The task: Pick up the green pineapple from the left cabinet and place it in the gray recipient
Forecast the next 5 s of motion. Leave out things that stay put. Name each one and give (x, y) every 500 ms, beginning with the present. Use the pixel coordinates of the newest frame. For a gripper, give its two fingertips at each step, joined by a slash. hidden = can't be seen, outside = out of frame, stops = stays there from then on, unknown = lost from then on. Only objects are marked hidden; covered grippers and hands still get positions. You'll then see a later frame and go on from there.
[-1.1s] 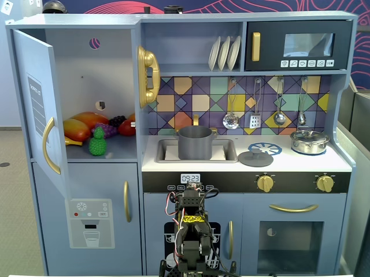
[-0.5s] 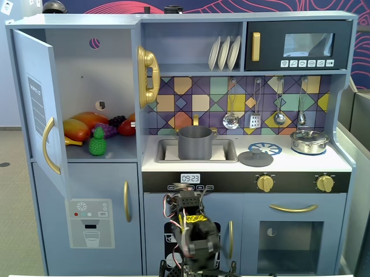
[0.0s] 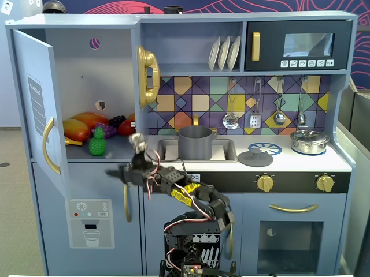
green toy pineapple: (98, 143) (98, 143) (98, 143) (97, 143) (96, 142) (91, 143) (125, 129) (171, 115) hidden hidden hidden
black robot gripper: (105, 172)/(109, 170) (93, 160)/(116, 151) (88, 156)/(114, 147) (83, 152)/(109, 144) (80, 150)/(103, 142) (78, 149)/(95, 143) (112, 134)/(129, 129) (161, 117)/(177, 114) (178, 115)/(195, 114) (182, 118)/(202, 118) (185, 142)/(200, 142)

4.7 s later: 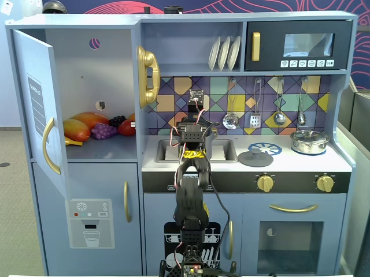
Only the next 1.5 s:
black robot gripper: (183, 119)/(204, 120) (187, 156)/(198, 157) (190, 189)/(193, 189) (190, 203)/(193, 203)

